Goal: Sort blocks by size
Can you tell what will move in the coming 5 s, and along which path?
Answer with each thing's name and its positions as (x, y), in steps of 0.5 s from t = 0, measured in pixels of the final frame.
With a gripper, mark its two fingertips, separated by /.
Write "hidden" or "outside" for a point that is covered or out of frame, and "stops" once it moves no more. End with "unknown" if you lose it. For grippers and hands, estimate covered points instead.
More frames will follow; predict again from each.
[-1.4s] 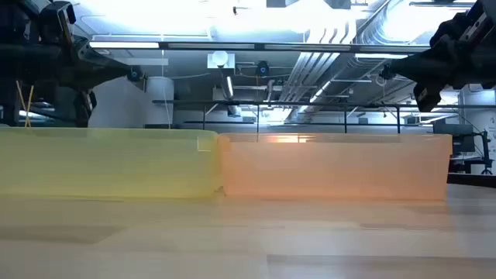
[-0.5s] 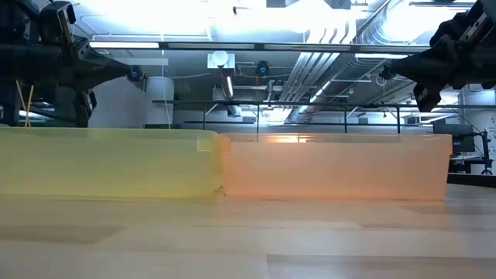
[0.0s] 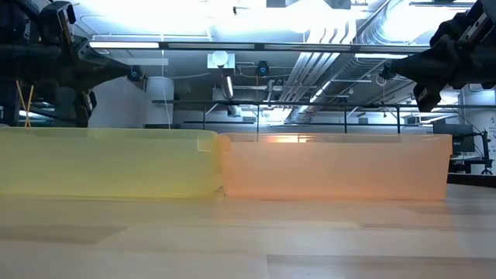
robot's right gripper: (391, 68)/(391, 68) (391, 68)/(391, 68) (391, 68)/(391, 68) (391, 68)/(391, 68) (391, 68)/(391, 68) (391, 68)/(391, 68) (391, 68)/(391, 68) (384, 57)/(384, 57) (385, 41)/(385, 41) (381, 109)/(381, 109) (376, 148)/(394, 149)

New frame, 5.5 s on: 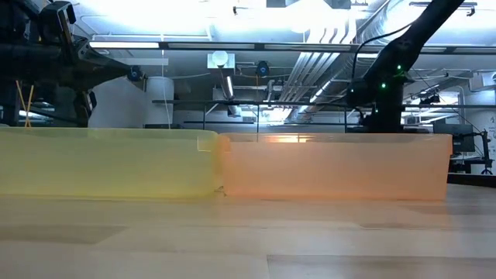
yellow block: hidden hidden (381, 135) (359, 78) (362, 116) hidden hidden hidden hidden hidden hidden
robot's right gripper: (374, 168)/(394, 169) (379, 170)/(391, 170) (369, 129)/(378, 130) (347, 72)/(351, 83) (342, 76)/(350, 99) outside outside outside outside (477, 81)/outside (315, 82)/(330, 94)

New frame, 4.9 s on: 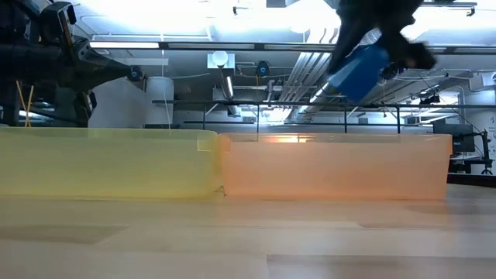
blue block: (359, 72) (327, 171) (318, 177) (312, 181) stops
yellow block: hidden hidden hidden hidden hidden hidden hidden hidden hidden (260, 63) (306, 81)
robot's left gripper: (131, 72)/(131, 72) (131, 72)/(131, 72) (131, 72)/(131, 72) (134, 63)/(134, 63) (157, 37)/(160, 26) (164, 119)/(178, 117) (164, 156)/(179, 155) (170, 166)/(180, 166) (194, 119)/(199, 117) (272, 56)/(275, 50) (311, 78)/(314, 71)
robot's right gripper: (328, 76)/(341, 87) (295, 74)/(326, 103) (292, 52)/(320, 90) (283, 44)/(314, 84) (269, 75)/(297, 102) (273, 80)/(289, 104) (270, 69)/(283, 95) (269, 68)/(283, 95) (266, 57)/(277, 85) outside/(277, 21) outside

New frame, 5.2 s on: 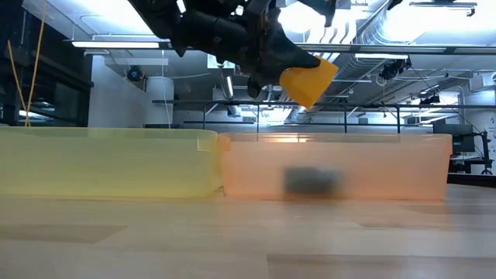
yellow block: (308, 81) (304, 100) hidden hidden hidden hidden hidden hidden hidden hidden hidden
blue block: hidden hidden hidden hidden hidden hidden (283, 82) (314, 126) (345, 170) (347, 174) (349, 177)
robot's left gripper: (314, 77)/(317, 70) (296, 80)/(305, 65) (159, 118)/(177, 114) (132, 153)/(151, 152) (133, 164)/(148, 165) (169, 132)/(173, 130) (262, 82)/(264, 77) (282, 83)/(289, 69) (233, 63)/(241, 44) (224, 56)/(231, 33) (223, 57)/(231, 34)
robot's right gripper: outside outside/(294, 1) outside/(295, 5) outside/(295, 11) outside/(295, 13) outside/(295, 13) outside/(295, 13) outside/(294, 11) (346, 104)/(373, 112) (342, 163)/(367, 163) (347, 168)/(365, 168)

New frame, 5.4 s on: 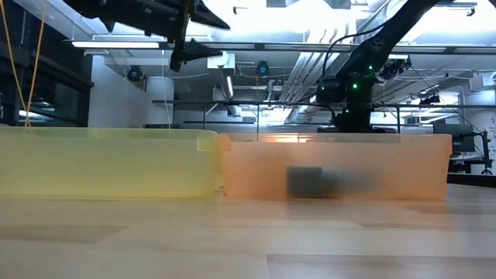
blue block: (351, 181) (351, 181) (351, 181) (368, 182) (372, 182) stops
blue block: hidden hidden hidden hidden hidden hidden hidden hidden hidden (402, 66) (348, 101)
robot's left gripper: (223, 50)/(230, 27) (195, 3)/outside (194, 16)/outside stops
robot's right gripper: (349, 167)/(358, 167) (324, 108)/(331, 111) (313, 72)/(318, 82) (310, 73)/(322, 92) (369, 48)/(376, 77) outside outside outside outside outside (351, 68)/(372, 88)

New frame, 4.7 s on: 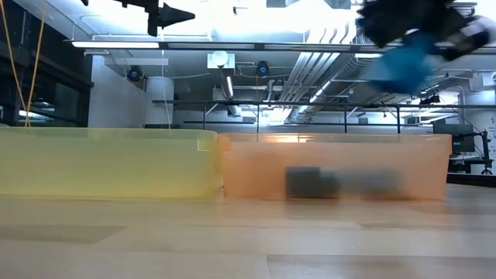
blue block: (312, 182) (307, 183) (303, 183) stops
blue block: (402, 66) (339, 134) (332, 171) (337, 179) stops
blue block: hidden hidden hidden hidden hidden hidden hidden hidden hidden (177, 45) (270, 38)
robot's left gripper: (196, 14)/outside (196, 14)/outside (131, 42)/(137, 0) outside outside outside outside outside outside (190, 35)/(194, 29) (286, 58)/(289, 48)
robot's right gripper: (398, 49)/(412, 61) (340, 65)/(367, 93) (317, 83)/(339, 106) (313, 91)/(330, 111) (314, 92)/(331, 112) (314, 92)/(331, 112) (314, 92)/(330, 112) (314, 93)/(331, 112) (311, 89)/(327, 109) (272, 19)/(276, 49) (273, 1)/(273, 33)

